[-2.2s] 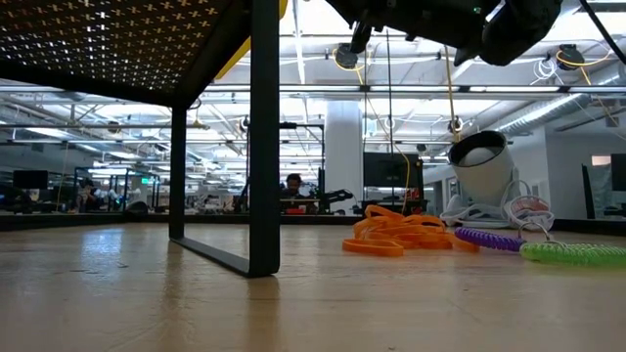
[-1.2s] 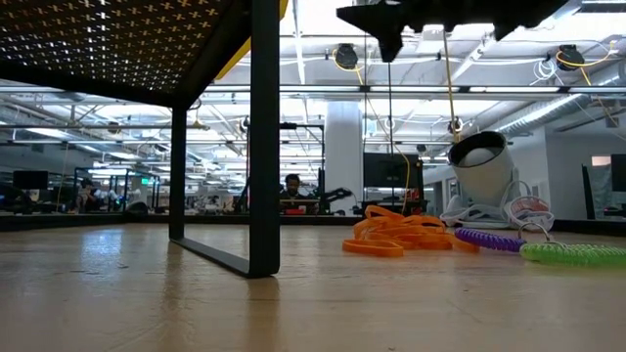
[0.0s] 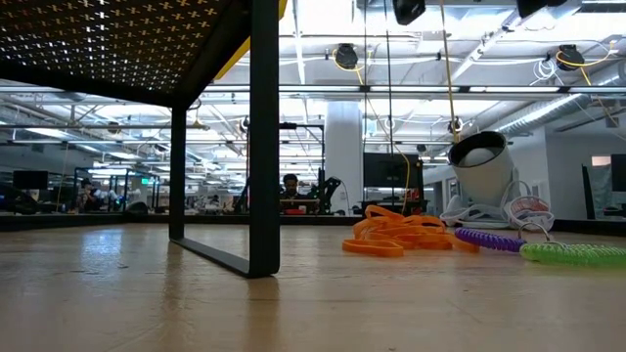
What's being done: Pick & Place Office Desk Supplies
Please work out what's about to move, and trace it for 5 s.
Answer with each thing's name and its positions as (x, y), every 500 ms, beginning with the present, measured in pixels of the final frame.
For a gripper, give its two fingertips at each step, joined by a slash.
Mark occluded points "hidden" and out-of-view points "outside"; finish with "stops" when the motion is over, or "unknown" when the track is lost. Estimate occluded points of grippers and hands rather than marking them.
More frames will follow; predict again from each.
purple spiral coil band: (491, 240) (491, 240) (493, 240) (509, 237) (473, 179) (376, 75) (333, 37) (298, 19) (295, 24) hidden hidden
robot's left gripper: outside outside (191, 56)/(186, 31) (199, 59)/(194, 36) (201, 52)/(196, 31) (225, 8)/outside (269, 27)/(271, 7) (304, 32)/(308, 13) (306, 28)/(307, 22) (290, 23)/(291, 21) outside
robot's right gripper: outside (449, 52)/(429, 72) (486, 226)/(474, 225) (494, 252)/(488, 250) (467, 174)/(466, 175) (367, 59)/(367, 59) (335, 21)/(335, 21) (306, 11)/(306, 12) (303, 18)/(304, 19) (312, 18)/(315, 28) (358, 40)/(359, 52)

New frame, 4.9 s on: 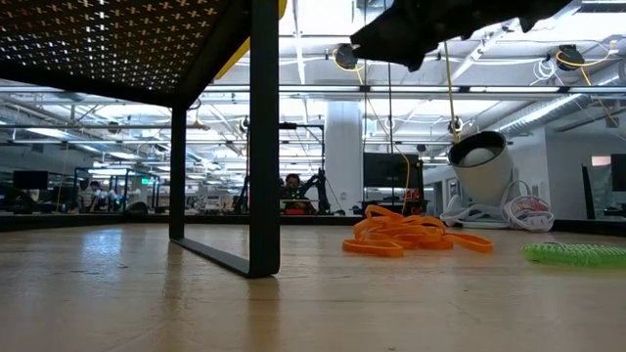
robot's left gripper: outside outside outside outside outside outside outside outside outside (150, 33)/(145, 13) (158, 39)/(153, 22)
robot's right gripper: (353, 40)/(355, 52) (373, 44)/(374, 54) (399, 55)/(400, 65) (404, 43)/(405, 54) (404, 43)/(405, 54) (405, 43)/(405, 54) (405, 44)/(405, 55) (405, 44)/(405, 55) outside (489, 134)/(469, 143) (555, 232)/(529, 231)

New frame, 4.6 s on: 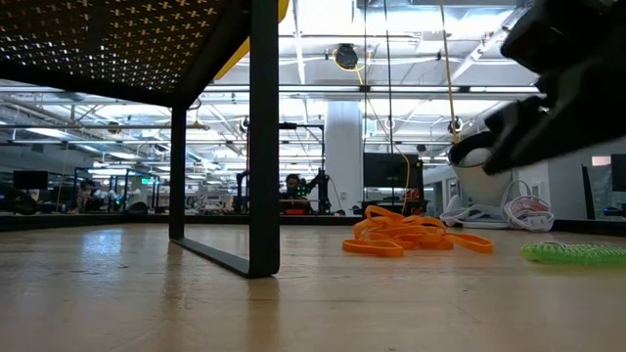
green spiral coil band: (576, 254) (572, 253) (569, 251) (515, 182) (433, 82) (374, 37) (341, 19) (321, 1) (321, 1) (320, 2) hidden
robot's left gripper: (153, 34)/(148, 15) (158, 39)/(153, 22) (158, 39)/(153, 22) (158, 39)/(153, 23) (164, 22)/(159, 3) (193, 14)/outside (256, 1)/outside outside outside outside outside
robot's right gripper: (508, 161)/(485, 168) (567, 245)/(540, 243) (576, 270)/(562, 266) (514, 215)/(514, 215) (425, 79)/(424, 79) (369, 33)/(369, 34) (321, 18)/(321, 18) outside outside outside (332, 10)/(329, 26)

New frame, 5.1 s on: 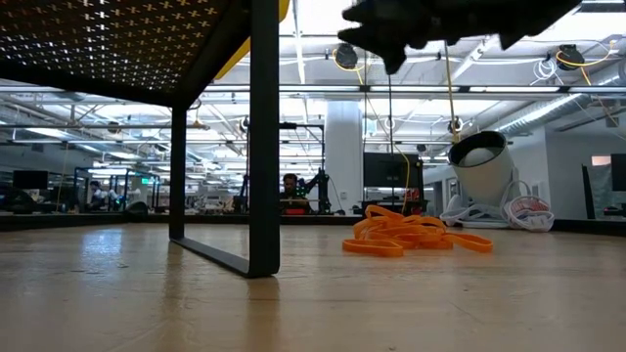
robot's left gripper: outside outside outside outside outside (114, 1)/outside (121, 26)/outside (150, 75)/(130, 58) (157, 95)/(138, 79) (158, 101)/(140, 86) (158, 101)/(140, 85)
robot's right gripper: (343, 19)/(340, 37) (372, 41)/(369, 55) (379, 44)/(376, 57) (377, 36)/(374, 50) (377, 38)/(375, 51) (378, 40)/(375, 53) (377, 36)/(374, 49) (377, 36)/(374, 49) (388, 29)/(381, 43) (397, 159)/(391, 158) (391, 227)/(385, 221)

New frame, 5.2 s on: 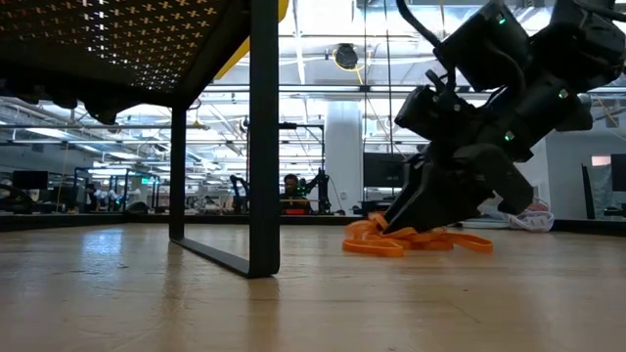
orange rubber band: (387, 226) (385, 225) (370, 156) hidden hidden hidden hidden hidden hidden hidden hidden
robot's right gripper: (388, 233)/(384, 227) (384, 226)/(383, 226) (364, 132)/(364, 132) outside outside outside outside outside outside (435, 105)/(425, 113) (461, 217)/(456, 219)

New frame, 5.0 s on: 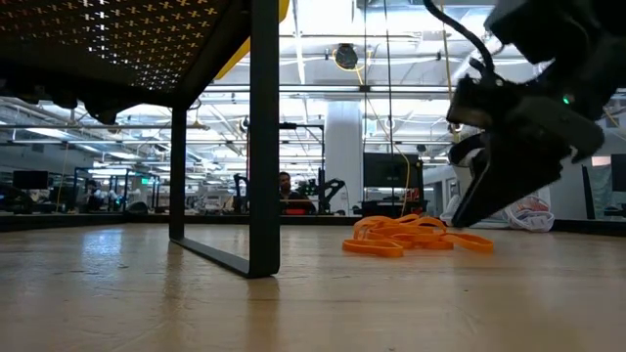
orange rubber band: (466, 242) (474, 239) (476, 241) (475, 210) (420, 90) (403, 21) hidden hidden hidden hidden hidden
robot's right gripper: (461, 217)/(456, 219) (469, 253)/(464, 249) (473, 256)/(472, 256) (457, 202)/(457, 202) (385, 79)/(385, 79) outside outside outside outside outside (334, 28)/(329, 43)

